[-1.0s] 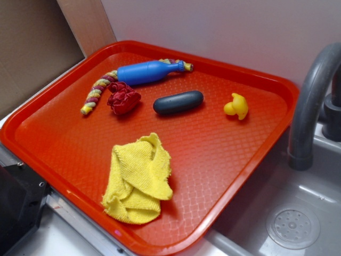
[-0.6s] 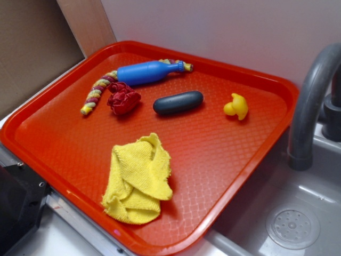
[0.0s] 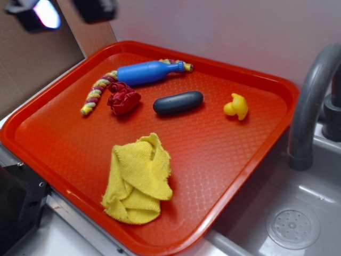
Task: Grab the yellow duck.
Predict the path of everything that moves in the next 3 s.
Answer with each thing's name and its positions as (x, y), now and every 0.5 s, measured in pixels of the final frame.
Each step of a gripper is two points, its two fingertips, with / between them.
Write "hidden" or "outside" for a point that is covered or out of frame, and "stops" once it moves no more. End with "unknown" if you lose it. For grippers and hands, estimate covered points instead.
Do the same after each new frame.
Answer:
yellow rubber duck: (237, 107) (237, 107) (237, 107) (237, 107) (243, 110) (211, 72) (191, 50)
robot's right gripper: (60, 25)/(106, 15) (170, 52)/(219, 42) (217, 87)/(265, 86) (227, 106)/(272, 110) (239, 114)/(270, 117) (217, 104)/(246, 110) (160, 22)/(186, 25)

